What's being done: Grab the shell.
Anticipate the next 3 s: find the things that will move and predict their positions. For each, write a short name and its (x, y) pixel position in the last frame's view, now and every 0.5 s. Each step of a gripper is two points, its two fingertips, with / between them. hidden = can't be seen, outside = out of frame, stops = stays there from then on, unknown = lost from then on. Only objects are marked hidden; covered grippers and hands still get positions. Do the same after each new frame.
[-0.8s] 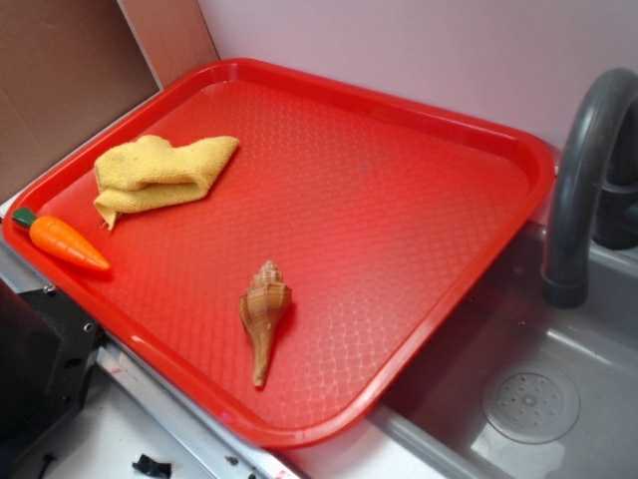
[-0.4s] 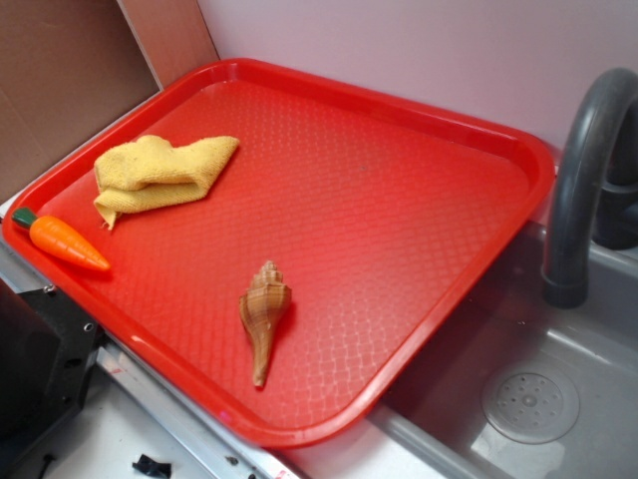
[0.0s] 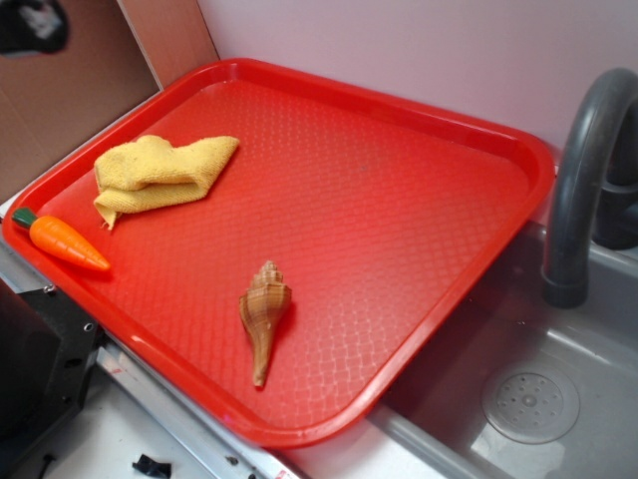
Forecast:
brown spiral shell: (264, 314) (264, 314) (264, 314) (255, 296) (208, 207) (162, 118) (134, 64)
robot's right gripper: outside/(40, 36) (88, 160)/(182, 143) (207, 260)/(291, 253) (249, 303)/(328, 305) (250, 304)/(311, 308) (204, 185)/(263, 192) (108, 9)/outside

